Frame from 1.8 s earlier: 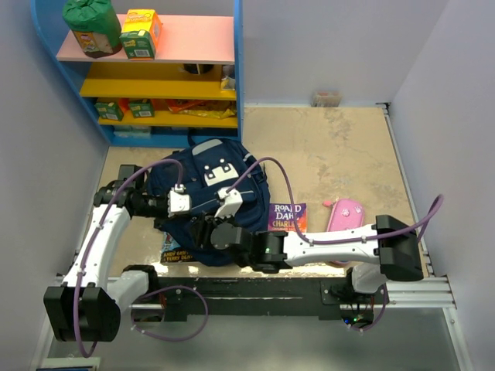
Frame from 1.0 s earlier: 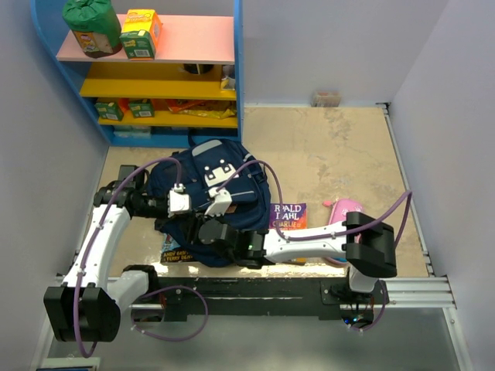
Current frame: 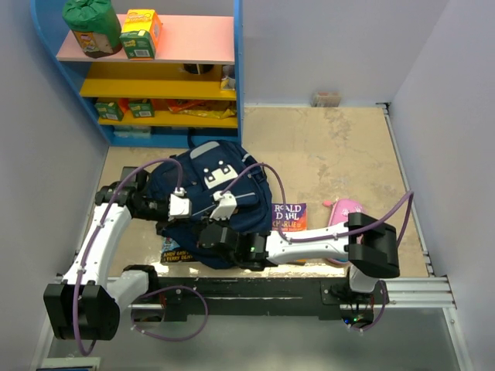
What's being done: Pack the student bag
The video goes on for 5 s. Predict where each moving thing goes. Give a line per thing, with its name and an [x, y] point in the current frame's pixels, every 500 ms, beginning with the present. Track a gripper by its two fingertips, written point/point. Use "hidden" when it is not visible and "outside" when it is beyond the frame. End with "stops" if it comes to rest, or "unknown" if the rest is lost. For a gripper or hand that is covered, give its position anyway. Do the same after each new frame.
robot's left gripper: [192, 220]/[192, 221] [199, 221]/[199, 222] [198, 224]/[198, 225] [198, 207]/[198, 221] [168, 178]/[174, 194] [160, 176]/[172, 193] [161, 182]/[172, 197] stops
robot's right gripper: [195, 226]/[195, 226] [211, 227]/[211, 227] [232, 225]/[243, 222] [231, 241]/[235, 240] [216, 245]/[226, 237] [191, 259]/[194, 244] [183, 250]/[186, 238] [194, 250]/[197, 240] [203, 244]/[206, 238] [183, 249]/[183, 249] [185, 244]/[185, 244]

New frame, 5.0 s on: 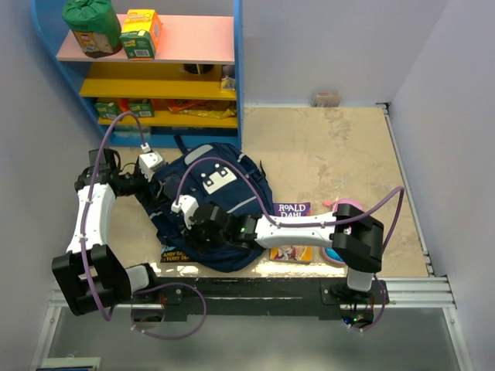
robot's left gripper: [160, 183]/[171, 199] [160, 184]/[172, 200] [160, 184]/[172, 200] [160, 184]/[171, 200] [160, 184]/[171, 199] [161, 187]/[171, 202] [160, 187]/[171, 204] [161, 189]/[172, 206] [161, 190]/[172, 207] [161, 190]/[172, 207] [164, 194]/[174, 214]
robot's right gripper: [185, 244]/[185, 244] [194, 245]/[194, 245] [202, 245]/[202, 245] [183, 238]/[183, 238] [195, 246]/[195, 246] [206, 250]/[206, 250] [206, 254]/[210, 249] [202, 256]/[202, 251] [201, 255]/[200, 252] [198, 251]/[198, 248] [201, 251]/[200, 247]

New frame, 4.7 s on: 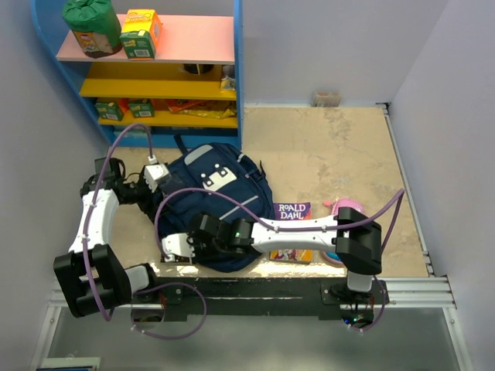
robot's left gripper: [162, 191]/[172, 208] [168, 196]/[176, 215] [172, 204]/[173, 204] stops
robot's right gripper: [199, 250]/[198, 245] [202, 249]/[202, 249] [211, 247]/[211, 247] [201, 243]/[201, 234] [190, 250]/[189, 241] [191, 246]/[190, 242] [192, 244]/[192, 244] [202, 245]/[202, 245] [218, 245]/[218, 245] [225, 263]/[230, 250] [213, 237]/[221, 225]

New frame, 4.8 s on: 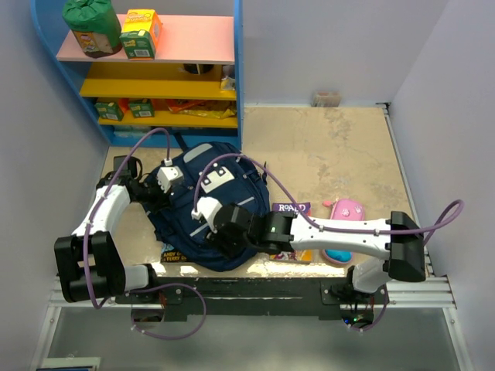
robot's left gripper: [171, 204]/[171, 204] [171, 203]/[171, 203] [171, 203]/[171, 203] [166, 195]/[171, 204] [188, 211]/[189, 226] [209, 222]/[205, 241] [214, 227]/[212, 242] [213, 232]/[213, 233] [208, 230]/[208, 230] [204, 233]/[204, 233] [200, 235]/[200, 235]
robot's right gripper: [216, 247]/[223, 234] [215, 248]/[222, 237] [214, 250]/[220, 242] [217, 249]/[217, 249] [223, 245]/[223, 245] [223, 245]/[223, 245] [222, 242]/[222, 242] [233, 236]/[233, 236] [258, 213]/[258, 213] [261, 198]/[261, 198] [257, 187]/[277, 181]

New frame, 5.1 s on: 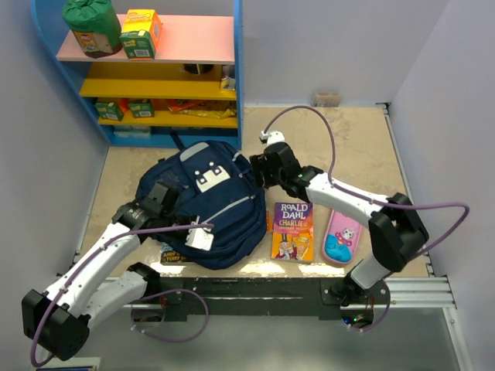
navy blue backpack: [203, 204] [207, 205] [215, 206] [217, 203] [217, 204] [217, 204] [211, 206] [209, 208] stops
robot's left gripper: [200, 236]/[200, 236] [197, 235]/[197, 235] [193, 232]/[193, 232] [188, 210]/[187, 227] [234, 216]/[230, 237] [235, 226]/[235, 226] [224, 221]/[224, 222] [220, 227]/[220, 227] stops
robot's right gripper: [256, 178]/[276, 172] [247, 169]/[247, 169] [271, 177]/[271, 177] [280, 203]/[280, 203] [273, 192]/[278, 192] [263, 186]/[269, 185] [247, 187]/[253, 186] [251, 195]/[257, 194] [252, 191]/[257, 189] [244, 192]/[250, 185] [243, 198]/[247, 192]

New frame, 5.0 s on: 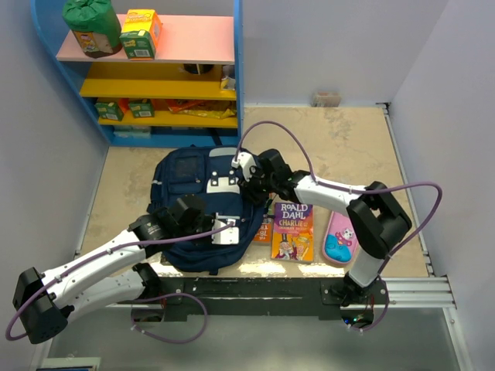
navy blue backpack: [207, 209] [204, 209] [212, 208] [224, 206] [233, 204] [236, 202] stops
Roald Dahl book: [292, 232] [292, 232] [295, 233] [300, 235] [305, 237] [309, 239] [310, 239] [311, 239] [315, 239] [322, 238] [323, 238]
pink pencil case: [343, 232] [343, 232] [343, 232] [343, 232] [345, 232] [349, 232] [350, 232] [350, 232] [354, 231] [360, 231] [360, 231]
orange book: [253, 216] [253, 216] [257, 217] [264, 218] [270, 218] [274, 217] [275, 217] [276, 216] [277, 214] stops
robot's left gripper: [219, 230]/[219, 230] [217, 229]/[217, 229] [223, 228]/[223, 228] [229, 225]/[229, 225] [234, 214]/[234, 214] [241, 204]/[241, 204] [246, 204]/[246, 204] [251, 210]/[251, 210] [254, 202]/[254, 202] [257, 174]/[257, 174] [249, 179]/[249, 179]
robot's right gripper: [243, 197]/[246, 192] [239, 192]/[239, 192] [253, 193]/[253, 193] [264, 197]/[264, 197] [270, 202]/[270, 202] [268, 208]/[268, 208] [245, 221]/[245, 221] [219, 238]/[219, 238] [189, 233]/[189, 233] [194, 237]/[216, 214] [302, 194]/[328, 204]

